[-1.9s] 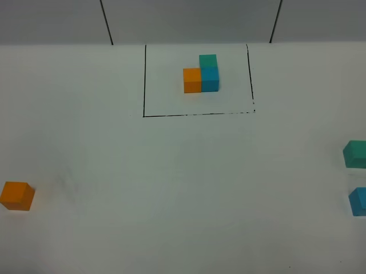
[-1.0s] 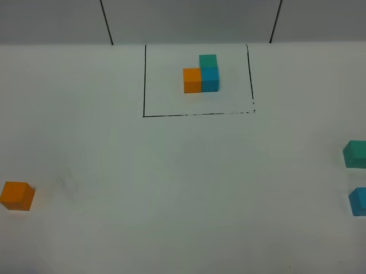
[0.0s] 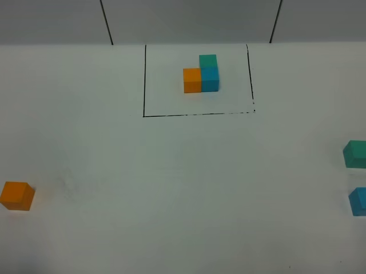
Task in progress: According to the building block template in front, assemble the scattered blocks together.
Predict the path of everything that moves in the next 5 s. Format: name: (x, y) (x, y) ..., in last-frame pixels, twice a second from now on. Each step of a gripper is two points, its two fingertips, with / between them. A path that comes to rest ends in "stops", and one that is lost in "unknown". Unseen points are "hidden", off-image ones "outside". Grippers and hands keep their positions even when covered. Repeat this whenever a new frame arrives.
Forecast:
orange cube: (17, 196) (17, 196) (17, 196) (17, 196) (18, 196) (49, 180) (116, 156) (162, 155) (177, 164) (181, 164) (184, 162)
left gripper: outside outside (17, 196)/(0, 191) (33, 206)/(0, 199) (31, 212)/(1, 203) (52, 199)/(35, 186) (116, 177)/(110, 158) (162, 175)/(159, 155) (174, 184)/(173, 164) (176, 184)/(177, 163) (179, 182)/(180, 161)

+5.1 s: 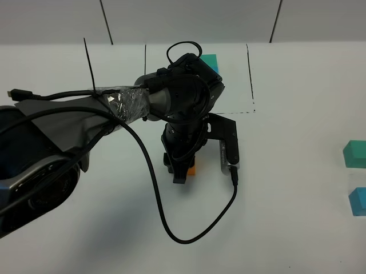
left gripper: (180, 182)/(181, 161) (179, 180)/(180, 159) (159, 138)/(151, 130) (36, 117)/(19, 117) outside outside outside outside outside outside outside

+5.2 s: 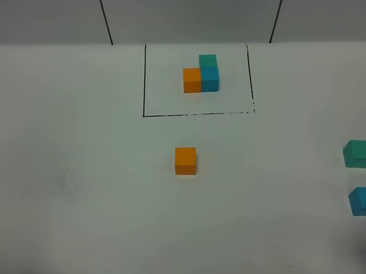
blue cube: (361, 201) (361, 201) (361, 201) (361, 201) (362, 196) (327, 180) (288, 164) (246, 157) (225, 157) (217, 160) (216, 161)
right gripper: outside (341, 198)/(365, 195) (344, 207)/(365, 202) (343, 215)/(365, 208) (355, 208)/(365, 196) (330, 202)/(333, 182) (300, 194)/(296, 168) (261, 179)/(254, 157) (240, 178)/(233, 157) (228, 181)/(225, 159) (226, 181)/(222, 159)

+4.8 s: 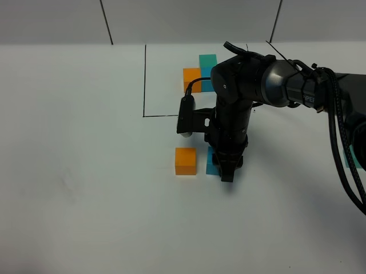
blue cube: (217, 160) (214, 161) (208, 162) stops
right gripper: (227, 181)/(224, 159) (224, 182)/(221, 160) (218, 184)/(215, 161) (218, 184)/(214, 162) (220, 184)/(215, 162) (222, 184)/(215, 162) (223, 184)/(215, 162) (217, 169)/(213, 156) (264, 123)/(284, 118) (332, 131)/(365, 129) (348, 142)/(365, 141)

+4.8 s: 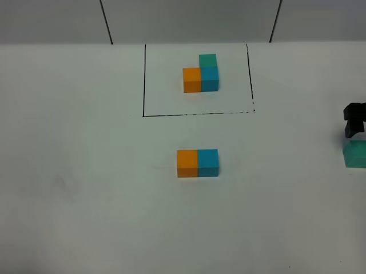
green cube: (356, 154) (358, 154) (290, 133) (237, 126) (215, 136) (213, 138) (210, 139) (208, 140) stops
right gripper: (349, 137)/(365, 136) (347, 154)/(365, 151) (278, 132)/(302, 130) (224, 124)/(250, 123) (202, 135)/(227, 134) (200, 139)/(225, 138) (197, 141)/(222, 140) (195, 143)/(220, 142) stops

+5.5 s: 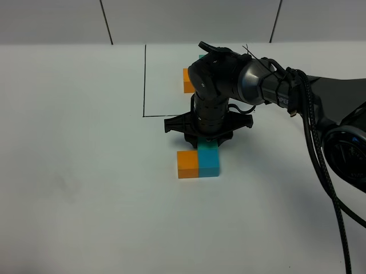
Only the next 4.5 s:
right gripper: (194, 147)/(219, 145) (189, 147)/(220, 144) (192, 129)/(236, 126) (246, 102)/(295, 99) (326, 110)/(365, 110) (357, 144)/(365, 146) outside outside outside outside

